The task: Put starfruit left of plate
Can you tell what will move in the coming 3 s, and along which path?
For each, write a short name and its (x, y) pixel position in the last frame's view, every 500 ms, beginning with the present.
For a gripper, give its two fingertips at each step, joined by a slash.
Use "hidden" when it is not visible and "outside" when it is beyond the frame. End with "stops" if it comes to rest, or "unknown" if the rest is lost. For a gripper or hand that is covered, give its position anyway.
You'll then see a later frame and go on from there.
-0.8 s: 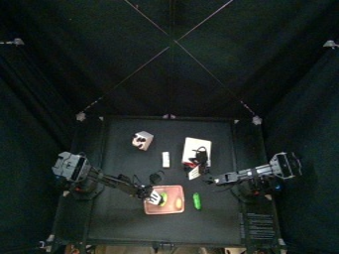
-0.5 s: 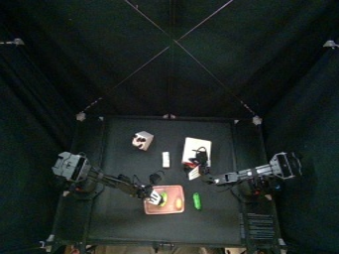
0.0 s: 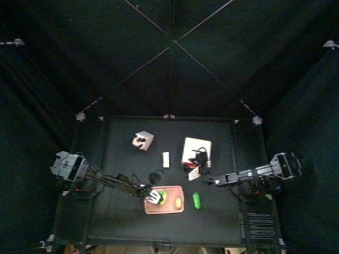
green starfruit: (162, 198) (155, 194) (146, 192) (137, 192) (133, 194) (131, 195) (131, 196)
robot's left gripper: (158, 196)/(164, 201) (151, 192)/(157, 197) (140, 190)/(147, 194) (132, 192)/(140, 195) (128, 195)/(136, 197) (127, 196)/(136, 199) (126, 196)/(136, 199)

